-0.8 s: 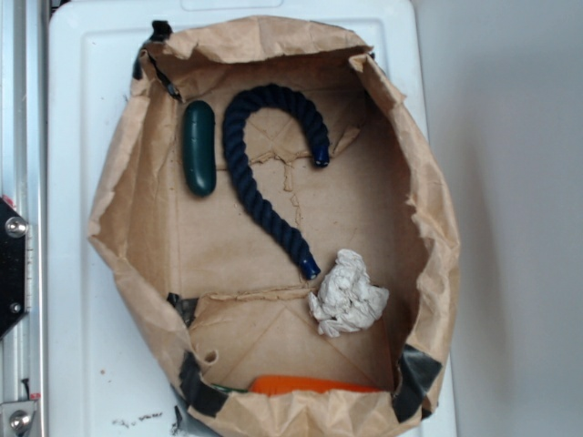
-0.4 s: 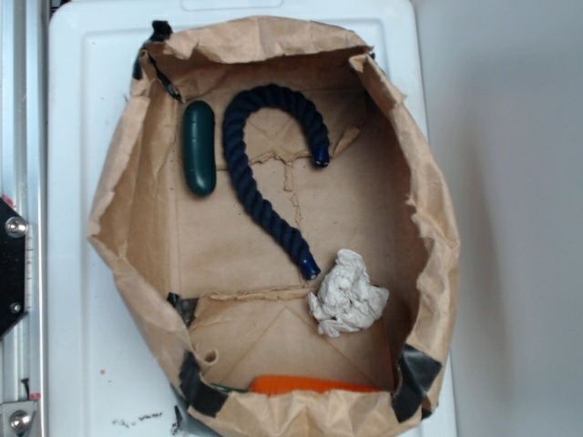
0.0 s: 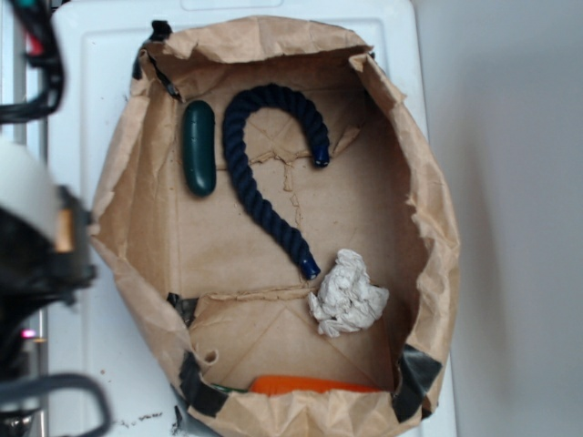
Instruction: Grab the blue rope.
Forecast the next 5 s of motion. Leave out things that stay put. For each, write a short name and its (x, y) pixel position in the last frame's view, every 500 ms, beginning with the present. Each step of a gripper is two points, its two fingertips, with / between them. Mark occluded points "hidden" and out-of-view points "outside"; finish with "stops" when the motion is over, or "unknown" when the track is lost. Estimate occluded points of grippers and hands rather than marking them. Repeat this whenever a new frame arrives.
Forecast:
black robot gripper: outside (196, 232)/(255, 173) (237, 205)/(291, 150) (237, 205)/(291, 154) (234, 208)/(288, 158) (208, 216)/(263, 170) (213, 222)/(266, 176) (231, 221)/(282, 175) (241, 220)/(292, 175) (242, 219)/(284, 184) (252, 212)/(276, 192)

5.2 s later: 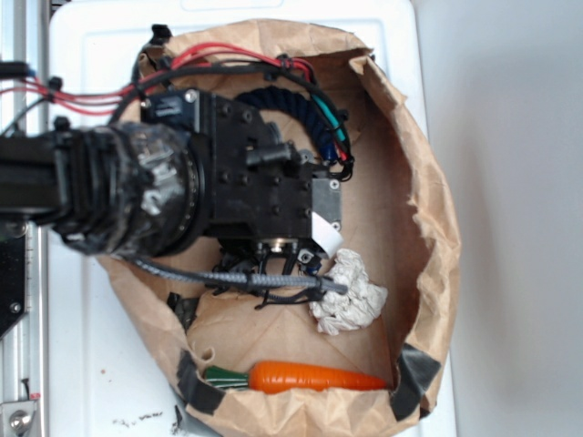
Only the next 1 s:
dark blue rope: (271, 167) (279, 148) (284, 118)
black robot gripper: (257, 209)/(273, 195) (268, 191)/(285, 177) (277, 162)/(296, 147)

